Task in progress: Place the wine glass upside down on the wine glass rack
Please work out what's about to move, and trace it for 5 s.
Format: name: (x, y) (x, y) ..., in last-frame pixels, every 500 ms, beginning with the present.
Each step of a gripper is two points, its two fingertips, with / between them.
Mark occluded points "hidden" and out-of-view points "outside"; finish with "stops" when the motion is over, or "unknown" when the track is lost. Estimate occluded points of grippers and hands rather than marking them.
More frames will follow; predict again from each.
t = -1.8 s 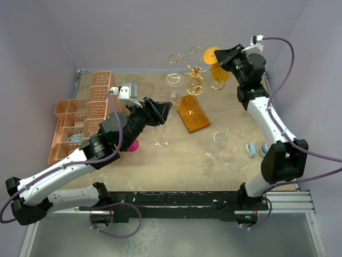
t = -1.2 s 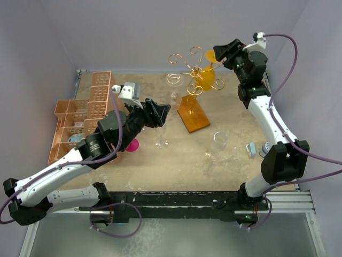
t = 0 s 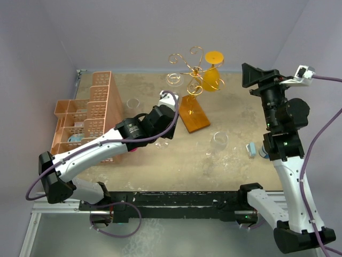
clear champagne flute: (160, 129) (160, 129) (160, 130) (163, 128) (179, 114) (195, 83) (204, 53) (213, 48) (221, 51) (226, 57) (231, 62)
robot's left gripper: (163, 125)/(173, 128) (163, 122)/(168, 123) (164, 126)/(165, 126) (167, 128)/(168, 128) (175, 114)/(175, 115) (172, 76)/(173, 77) (179, 56)/(179, 56) (183, 49)/(183, 48) (194, 52)/(194, 52) (200, 57)/(200, 57) (200, 64)/(200, 64)
robot's right gripper: (246, 63)/(257, 67) (242, 70)/(252, 73) (242, 73)/(252, 75) (241, 83)/(251, 82) (234, 89)/(243, 84) (263, 98)/(271, 82) (266, 91)/(265, 80) (249, 56)/(244, 56) (247, 47)/(242, 45) (243, 45)/(239, 43) (246, 47)/(246, 47)

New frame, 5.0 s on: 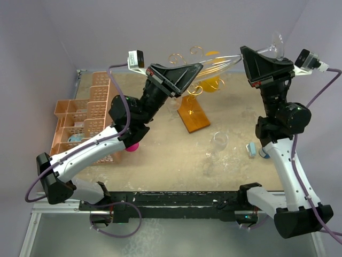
clear champagne flute: (229, 62) (257, 68) (270, 74) (271, 82) (260, 91) (254, 92) (242, 90) (241, 91) (239, 93) (236, 87) (231, 82)
robot's left gripper: (200, 63)/(200, 63) (185, 83)/(186, 80) (197, 92)/(200, 91) (230, 78)/(235, 77) (254, 87)/(262, 84) (247, 87)/(256, 84) (240, 77)/(249, 75) (245, 81)/(252, 79) (248, 80)/(248, 80) (243, 67)/(243, 67) (240, 70)/(240, 69)
robot's right gripper: (245, 46)/(245, 46) (273, 52)/(273, 52) (283, 59)/(283, 59) (272, 75)/(272, 75) (263, 81)/(263, 81) (258, 80)/(259, 80) (244, 79)/(245, 79) (242, 80)/(242, 80) (238, 83)/(245, 81) (252, 96)/(273, 85) (270, 103)/(285, 88)

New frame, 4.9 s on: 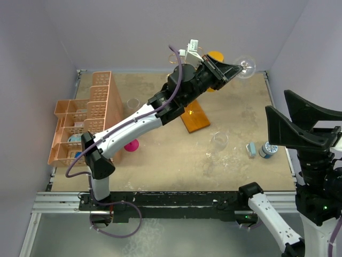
clear champagne flute: (232, 82) (226, 85) (220, 87) (216, 86) (211, 85) (208, 91) (212, 96) stops
robot's left gripper: (241, 68)/(241, 67) (233, 73)/(234, 73) (228, 73)/(228, 73) (222, 73)/(223, 73) (215, 70)/(216, 70) (212, 76)/(213, 76) (219, 83)/(219, 82) (221, 80)/(221, 80) (221, 76)/(222, 76) (211, 77)/(214, 75) (204, 76)/(211, 74)
robot's right gripper: (269, 102)/(286, 87) (270, 101)/(282, 89) (271, 97)/(283, 87) (271, 97)/(282, 87) (270, 97)/(281, 87) (272, 97)/(282, 88) (268, 96)/(278, 89) stops

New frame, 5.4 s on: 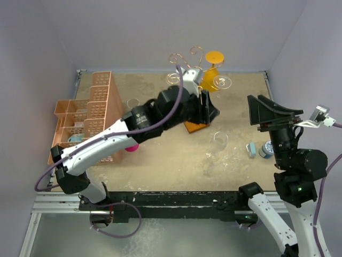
clear wine glass: (217, 145) (217, 145) (219, 145) (221, 146) (210, 135) (212, 118) (215, 101) (218, 87) (222, 89) (224, 89) (228, 90)
robot's left gripper: (208, 108)/(217, 111) (205, 139)/(217, 143) (211, 135)/(220, 137) (211, 140)/(212, 140) (201, 135)/(202, 135) (195, 115)/(196, 115) (197, 95)/(198, 95) (196, 88)/(197, 88) (202, 90)/(203, 90) (203, 90)/(204, 90) (207, 91)/(208, 91)
robot's right gripper: (250, 94)/(259, 93) (271, 98)/(278, 99) (273, 99)/(281, 101) (272, 100)/(280, 103) (266, 101)/(273, 102) (262, 118)/(267, 107) (253, 120)/(252, 109) (232, 95)/(231, 92) (236, 88)/(232, 87) (235, 82)/(231, 82) (237, 80)/(237, 80)

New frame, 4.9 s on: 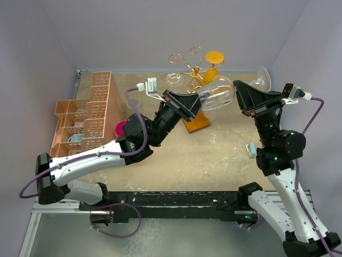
clear wine glass: (228, 91) (229, 86) (236, 91) (221, 100) (212, 105) (207, 107) (206, 106) (205, 100) (207, 97) (202, 94) (197, 90)
robot's left gripper: (207, 91)/(208, 91) (179, 95)/(184, 93) (179, 84)/(186, 81) (200, 87)/(209, 84) (204, 89)/(212, 86) (209, 91)/(213, 88) (209, 90)/(209, 90) (206, 84)/(206, 83) (209, 85)/(210, 84) (208, 80)/(208, 80) (200, 75)/(200, 74)
robot's right gripper: (237, 80)/(236, 80) (236, 75)/(236, 75) (237, 84)/(237, 83) (222, 90)/(222, 90) (210, 97)/(210, 96) (204, 99)/(204, 99) (201, 99)/(208, 95) (213, 98)/(227, 91) (233, 93)/(248, 90) (228, 94)/(242, 91) (224, 94)/(238, 91)

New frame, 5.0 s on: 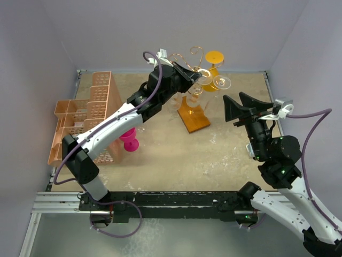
clear wine glass: (197, 90) (193, 92) (191, 96) (193, 100) (196, 98) (194, 97) (193, 98) (193, 99) (195, 103) stops
robot's left gripper: (200, 75)/(200, 74) (194, 79)/(195, 78) (191, 81)/(191, 80) (194, 86)/(195, 86) (199, 83)/(199, 82) (197, 82)/(197, 82) (197, 82)/(198, 82) (195, 82)/(198, 80) (190, 73)/(196, 70) (166, 72)/(173, 70) (132, 101)/(143, 99)
robot's right gripper: (224, 94)/(238, 91) (223, 96)/(237, 93) (223, 96)/(236, 93) (222, 96)/(236, 93) (221, 97)/(234, 94) (221, 97)/(234, 94) (220, 97)/(234, 94) (221, 97)/(234, 94) (220, 97)/(233, 94) (211, 93)/(223, 91) (218, 95)/(227, 95)

